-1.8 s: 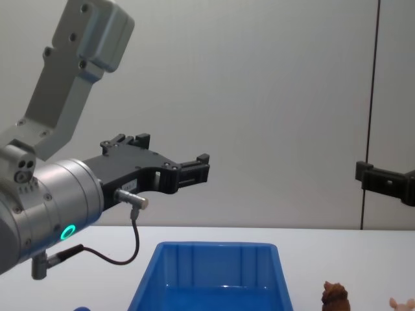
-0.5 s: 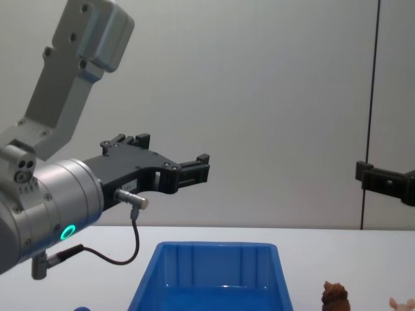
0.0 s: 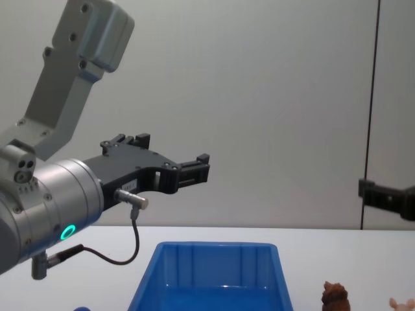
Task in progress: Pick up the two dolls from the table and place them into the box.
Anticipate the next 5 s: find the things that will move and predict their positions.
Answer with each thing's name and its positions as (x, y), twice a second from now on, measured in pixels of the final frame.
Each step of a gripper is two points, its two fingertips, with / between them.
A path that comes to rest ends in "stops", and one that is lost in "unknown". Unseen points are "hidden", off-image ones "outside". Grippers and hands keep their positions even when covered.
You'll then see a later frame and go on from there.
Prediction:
pink toy pig: (403, 306) (403, 306) (403, 306) (403, 306) (403, 306) (403, 305) (402, 288) (385, 250) (342, 218) (268, 233) (213, 303)
robot's right gripper: (360, 191)/outside (369, 242)/outside (391, 296)/outside outside outside outside outside (381, 269)/(404, 264) (327, 236)/(348, 229) (262, 233)/(280, 225) (199, 259)/(232, 242)

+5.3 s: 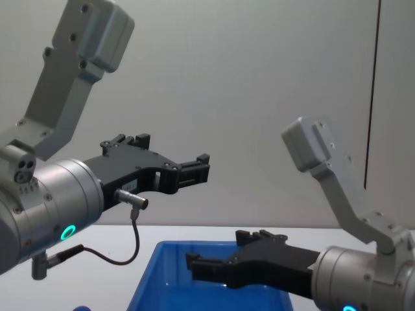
brown toy lion: hidden (335, 299) (335, 299) (335, 299) (335, 299) (335, 299) (335, 299) (334, 285) (321, 242) (275, 217) (233, 255)
robot's right gripper: (190, 263)/(235, 241) (223, 248)/(272, 229) (284, 267)/(337, 248) (314, 299)/(372, 278) outside/(380, 304) outside outside outside (315, 255)/(335, 251) (266, 224)/(284, 219) (223, 237)/(259, 227)

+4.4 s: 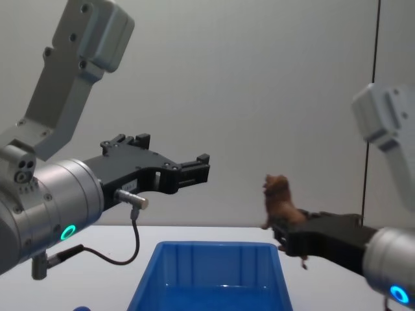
brown toy lion: (283, 209) (242, 247) (200, 285) (184, 300) stops
robot's left gripper: (145, 140)/(200, 159) (145, 140)/(200, 159) (145, 140)/(200, 159) (145, 140)/(200, 159) (145, 140)/(200, 159) (138, 145)/(194, 163) (109, 172)/(164, 186) (68, 213)/(125, 221) (45, 253)/(101, 261) (40, 283)/(94, 292) (51, 287)/(103, 297)
robot's right gripper: (275, 225)/(294, 220) (229, 235)/(262, 226) (213, 237)/(263, 225) (256, 234)/(308, 224) (304, 234)/(361, 226) (322, 234)/(380, 227) (327, 234)/(386, 227) stops

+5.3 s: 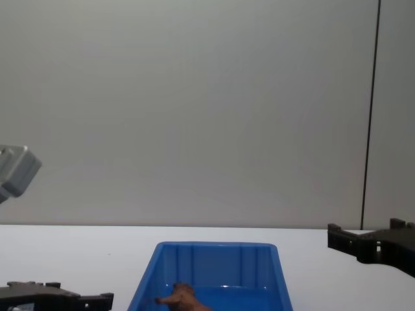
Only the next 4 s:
round blue toy: hidden hidden hidden hidden (95, 260) (132, 267) (193, 277) (254, 287) (216, 283)
robot's left gripper: (55, 289)/(105, 300) (60, 299)/(109, 310) (73, 307)/outside (78, 310)/outside (88, 269)/(96, 272) (125, 202)/(129, 203) (172, 164)/(177, 166) (217, 145)/(239, 154) (232, 136)/(270, 151)

